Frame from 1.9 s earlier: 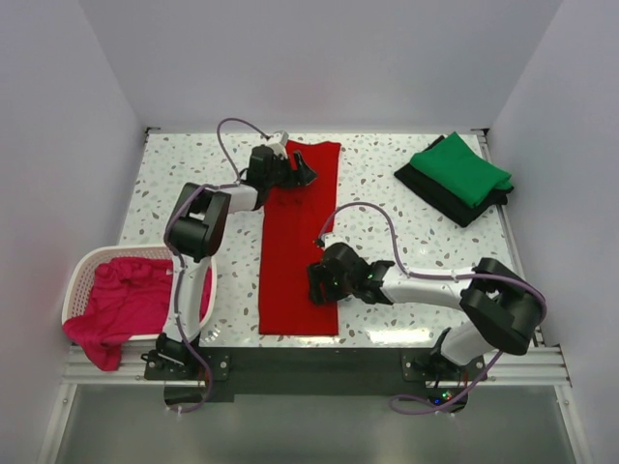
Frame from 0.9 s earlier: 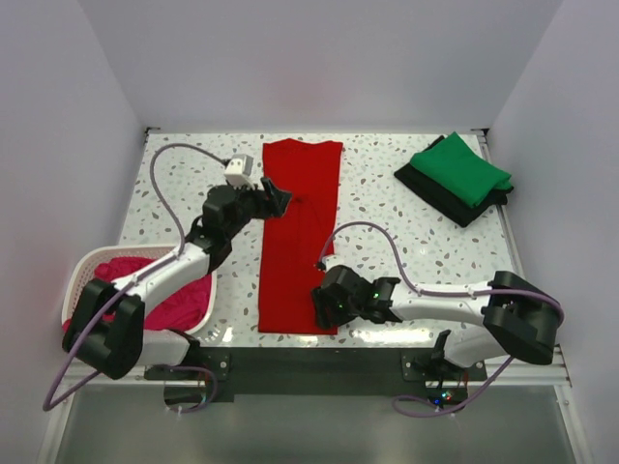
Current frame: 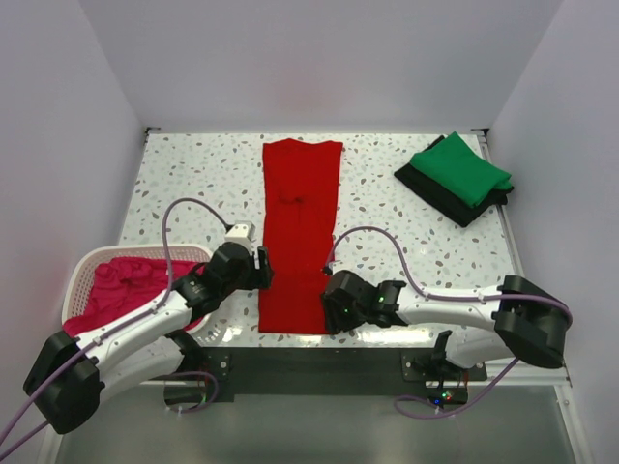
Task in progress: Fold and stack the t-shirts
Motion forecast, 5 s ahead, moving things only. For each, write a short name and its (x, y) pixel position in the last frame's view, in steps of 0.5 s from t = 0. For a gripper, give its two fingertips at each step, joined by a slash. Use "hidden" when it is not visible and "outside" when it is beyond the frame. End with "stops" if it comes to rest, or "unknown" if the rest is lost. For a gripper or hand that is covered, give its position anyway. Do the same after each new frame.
red t-shirt: (300, 237) (300, 237) (300, 237) (300, 237) (300, 237) (300, 235) (301, 231) (301, 219) (301, 208) (300, 200) (298, 197)
robot's left gripper: (249, 270)/(272, 272) (254, 290)/(276, 293) (255, 316)/(269, 317) (258, 319)/(267, 319) (263, 319)/(267, 319) (268, 319)/(268, 319) (267, 308)/(267, 308) (272, 279)/(272, 279) (274, 234)/(274, 234) (277, 205)/(277, 205) (273, 203)/(273, 203)
robot's right gripper: (325, 328)/(337, 324) (330, 329)/(336, 327) (332, 330)/(338, 327) (335, 332)/(342, 329) (334, 332)/(338, 330) (335, 329)/(335, 329) (338, 313)/(338, 313) (333, 283)/(333, 283) (335, 239)/(335, 239) (332, 218)/(332, 218) (334, 206)/(334, 206)

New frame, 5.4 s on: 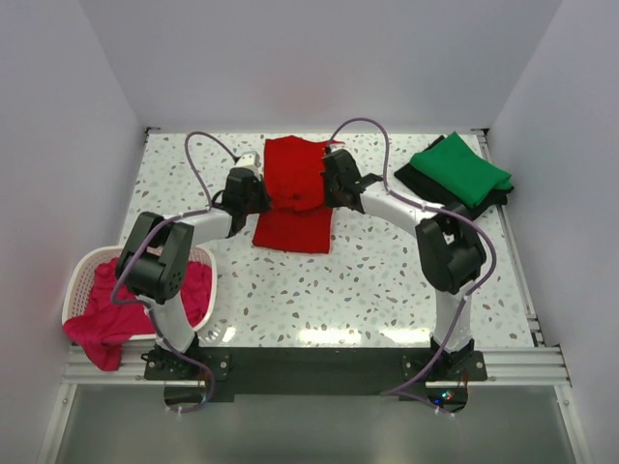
robot's left gripper: (269, 198)/(269, 198) (251, 194)/(274, 191) (244, 228)/(265, 225) (253, 231)/(261, 230) (258, 234)/(262, 233) (254, 243)/(264, 243) (254, 247)/(265, 246) (257, 245)/(266, 245) (264, 244)/(264, 244) (262, 246)/(262, 246) (253, 250)/(265, 249)
robot's right gripper: (330, 200)/(330, 200) (318, 194)/(334, 192) (297, 207)/(312, 203) (291, 215)/(305, 212) (287, 189)/(302, 186) (312, 190)/(330, 186) (330, 238)/(345, 235) (325, 246)/(338, 244) (330, 248)/(331, 248) (333, 248)/(336, 247) (331, 246)/(343, 244)

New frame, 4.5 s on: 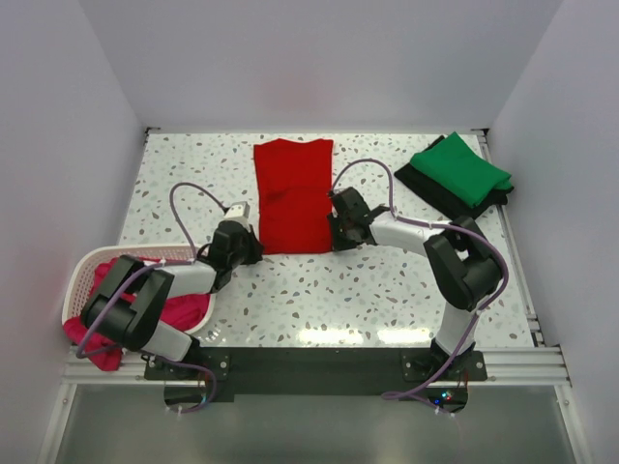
red t-shirt: (294, 196) (294, 196) (294, 199) (293, 202) (297, 214) (301, 221) (303, 218) (305, 212) stops
robot's left gripper: (262, 246)/(262, 246) (253, 250)/(265, 249) (257, 249)/(265, 248) (263, 249)/(263, 249) (266, 255)/(266, 255) (259, 248)/(259, 248) (270, 234)/(270, 234) (266, 204)/(266, 204) (267, 190)/(270, 190) (252, 185)/(275, 181) (255, 198)/(277, 196)
robot's right gripper: (333, 248)/(336, 247) (331, 246)/(343, 244) (330, 248)/(340, 247) (332, 250)/(332, 250) (333, 257)/(333, 257) (345, 248)/(345, 248) (347, 214)/(347, 214) (339, 177)/(339, 177) (335, 167)/(340, 167) (336, 178)/(363, 178) (332, 200)/(354, 201)

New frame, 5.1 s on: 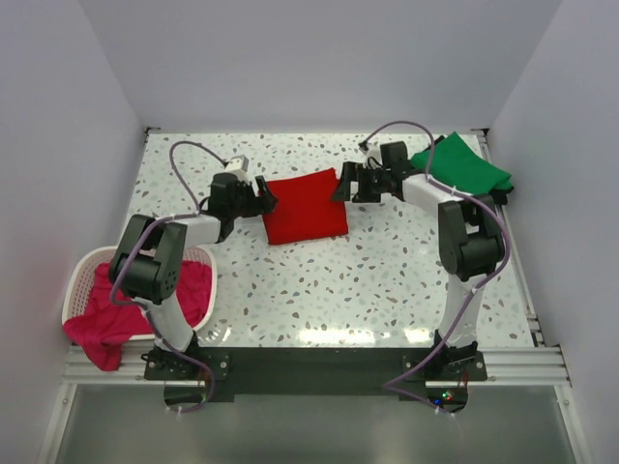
red t-shirt: (305, 208) (305, 208) (304, 208) (304, 208) (304, 209) (322, 197) (357, 172) (379, 156) (410, 143) (429, 126) (446, 128)
robot's left gripper: (255, 203)/(276, 200) (260, 208)/(274, 206) (267, 209)/(268, 209) (267, 209)/(268, 209) (266, 209)/(275, 208) (257, 210)/(275, 208) (253, 209)/(270, 206) stops
robot's right gripper: (331, 199)/(352, 200) (331, 206)/(351, 209) (326, 202)/(343, 205) (318, 205)/(328, 206) (322, 209)/(322, 210) (341, 200)/(341, 200) (376, 156)/(376, 156) (397, 139)/(398, 140) (423, 123)/(423, 123) (443, 104)/(444, 104) (464, 112)/(464, 112)

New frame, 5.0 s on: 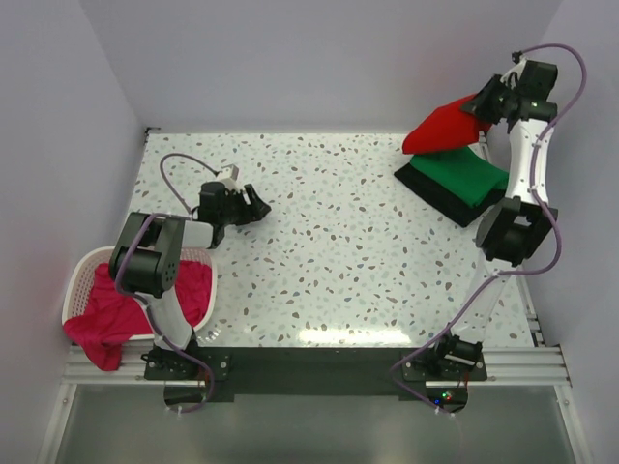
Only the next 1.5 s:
red t-shirt: (446, 127) (452, 145) (454, 157) (455, 159)
robot's left gripper: (252, 211)/(269, 208) (251, 212)/(269, 209) (249, 211)/(266, 208) (241, 205)/(259, 202)
robot's right gripper: (463, 108)/(463, 109) (473, 135)/(473, 136) (479, 152)/(499, 164) (488, 165)/(518, 184)

